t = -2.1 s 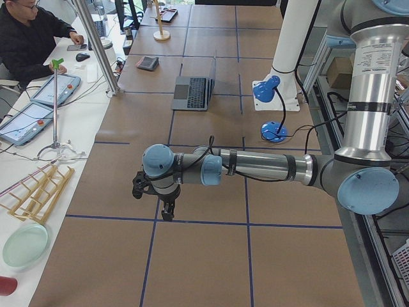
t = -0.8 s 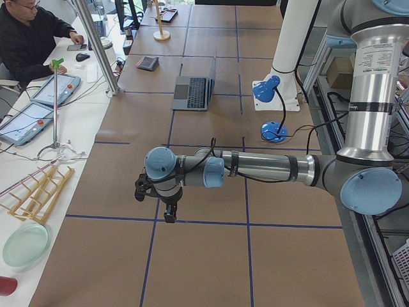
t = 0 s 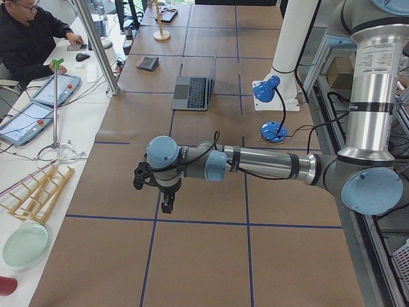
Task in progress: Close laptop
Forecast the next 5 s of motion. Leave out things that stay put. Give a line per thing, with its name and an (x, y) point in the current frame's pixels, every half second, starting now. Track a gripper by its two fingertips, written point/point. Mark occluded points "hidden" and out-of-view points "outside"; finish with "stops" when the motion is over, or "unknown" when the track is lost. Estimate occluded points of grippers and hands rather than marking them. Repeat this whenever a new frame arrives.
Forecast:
robot's left gripper: (170, 209)/(175, 187) (174, 164)/(177, 143) (191, 103)/(191, 86) (203, 71)/(202, 63) (219, 62)/(219, 62) (230, 65)/(230, 65) (234, 74)/(234, 74) (230, 80)/(230, 80) (219, 78)/(219, 78) (206, 77)/(206, 76) (197, 79)/(197, 79)
robot's right gripper: (206, 3)/outside (203, 1)/outside (205, 3)/(207, 2) (211, 20)/(211, 20) (224, 36)/(224, 36) (233, 50)/(233, 50) (236, 62)/(236, 62) (231, 63)/(231, 63) (220, 63)/(220, 63) (210, 58)/(210, 58) (200, 61)/(200, 61)

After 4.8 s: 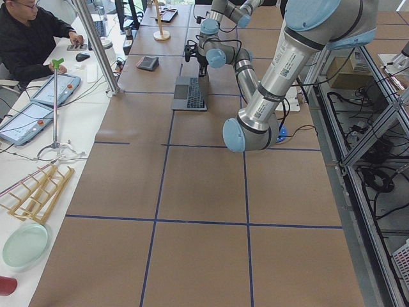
robot's left gripper: (201, 77)/(201, 77) (193, 83)/(193, 83) (188, 89)/(188, 89) (183, 95)/(183, 95) (180, 101)/(180, 101) (179, 103)/(179, 103) (175, 101)/(175, 95) (171, 111)/(171, 97) (170, 143)/(175, 128) (172, 198)/(178, 178) (180, 228)/(185, 204)
robot's right gripper: (205, 57)/(205, 57) (195, 64)/(195, 64) (187, 69)/(187, 69) (183, 74)/(183, 74) (181, 70)/(181, 70) (179, 67)/(179, 67) (178, 60)/(179, 59) (184, 42)/(187, 37) (197, 20)/(196, 13) (208, 6)/outside (211, 2)/outside

